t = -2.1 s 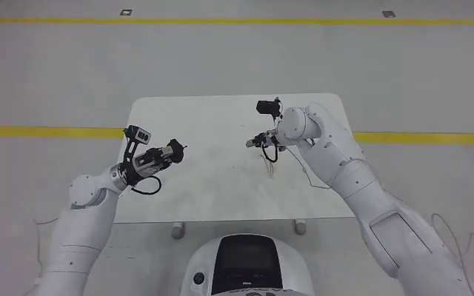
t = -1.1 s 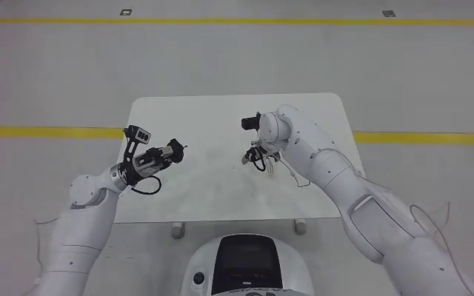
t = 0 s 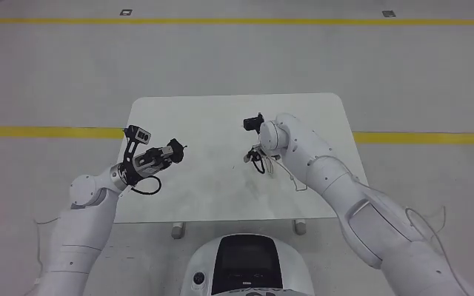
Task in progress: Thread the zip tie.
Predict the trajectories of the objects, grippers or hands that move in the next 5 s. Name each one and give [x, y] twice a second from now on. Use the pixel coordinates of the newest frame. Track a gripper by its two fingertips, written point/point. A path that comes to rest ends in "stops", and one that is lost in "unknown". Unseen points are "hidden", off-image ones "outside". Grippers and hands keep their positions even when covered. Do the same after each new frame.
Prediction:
robot's right gripper: [242, 161]/[276, 154] [255, 161]/[269, 158] [259, 163]/[265, 162] [258, 164]/[267, 162] [260, 164]/[267, 163] [263, 166]/[265, 165] [265, 165]/[265, 165] [259, 165]/[268, 164] [261, 166]/[266, 166] stops

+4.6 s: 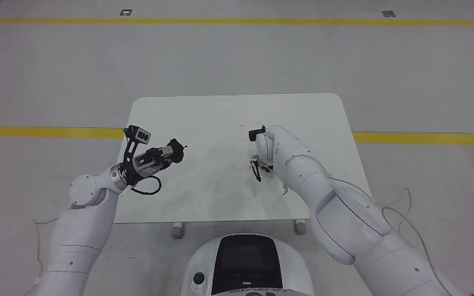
black zip tie: [266, 164] [264, 161] [263, 157] [260, 152] [252, 143] [249, 136] [253, 124] [251, 125] [250, 121] [240, 127] [231, 132]
short black zip tie head: [183, 147] [183, 147] [183, 147] [183, 147] [183, 147] [183, 147] [183, 147] [184, 147] [189, 148] [200, 150] [210, 151]
robot's left gripper: [182, 146]/[182, 146] [182, 146]/[182, 146] [182, 146]/[182, 146] [182, 146]/[182, 146] [182, 146]/[182, 146] [182, 146]/[182, 146] [182, 146]/[182, 146] [182, 146]/[182, 146] [190, 148]/[190, 147] [202, 147]/[201, 147] [209, 151]/[209, 151]
robot's right gripper: [263, 168]/[264, 168] [265, 166]/[265, 166] [262, 158]/[263, 158] [260, 157]/[260, 157] [250, 144]/[251, 144] [245, 143]/[245, 143] [254, 125]/[254, 125] [250, 129]/[250, 129] [248, 122]/[248, 122] [235, 127]/[235, 127] [229, 133]/[229, 133]

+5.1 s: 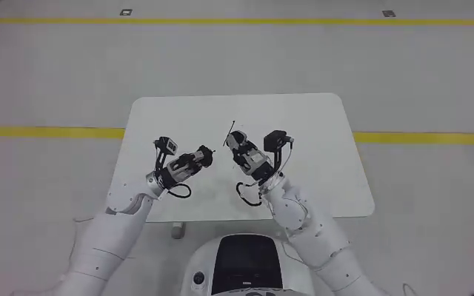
black zip tie: [229, 133] [225, 136] [219, 136] [219, 136] [219, 137] [219, 138] [219, 139] [218, 142] stops
robot's right gripper: [227, 135]/[228, 135] [223, 138]/[223, 138] [218, 137]/[219, 137] [217, 138]/[218, 137] [218, 139]/[218, 138] [218, 140]/[219, 139] [218, 141]/[219, 141] [217, 143]/[218, 143] [217, 145]/[217, 145] [216, 147]/[216, 147] [208, 160]/[236, 139]

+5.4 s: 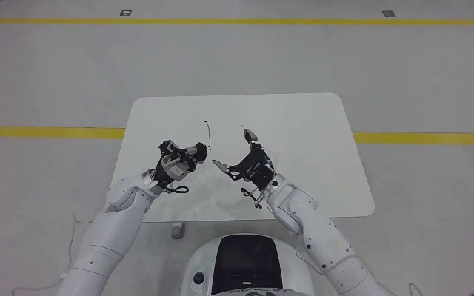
black zip tie: [210, 135] [202, 126] [202, 123] [200, 122] [199, 121] [199, 121] [199, 122] [197, 124] [196, 130] [200, 133] [205, 136]
short black zip tie head: [207, 147] [202, 139] [202, 137] stops
robot's left gripper: [205, 146]/[205, 146] [201, 139]/[201, 139] [203, 138]/[203, 138] [199, 137]/[199, 137] stops
robot's right gripper: [211, 165]/[246, 130] [213, 163]/[249, 130] [211, 162]/[247, 129] [207, 154]/[234, 129] [206, 150]/[220, 136] [204, 143]/[209, 139] [203, 142]/[208, 138] [205, 138]/[206, 137] [209, 138]/[209, 138] [214, 139]/[214, 138] [218, 139]/[219, 139]

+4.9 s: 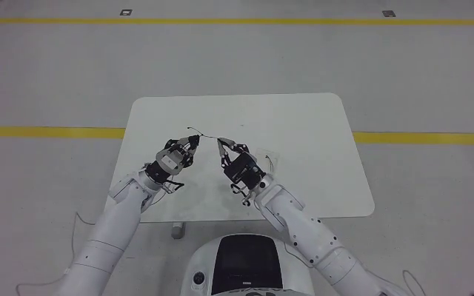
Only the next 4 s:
black zip tie: [204, 135] [209, 137] [213, 138] [214, 141] [206, 150] [205, 151] [204, 153] [202, 155] [200, 158]
robot's right gripper: [217, 139]/[217, 139] [222, 140]/[223, 140] [225, 140]/[226, 140] [227, 140]/[228, 140] [229, 141]/[229, 141] [223, 150]/[244, 133] [234, 154]/[269, 130] [244, 150]/[279, 129] [251, 146]/[287, 127]

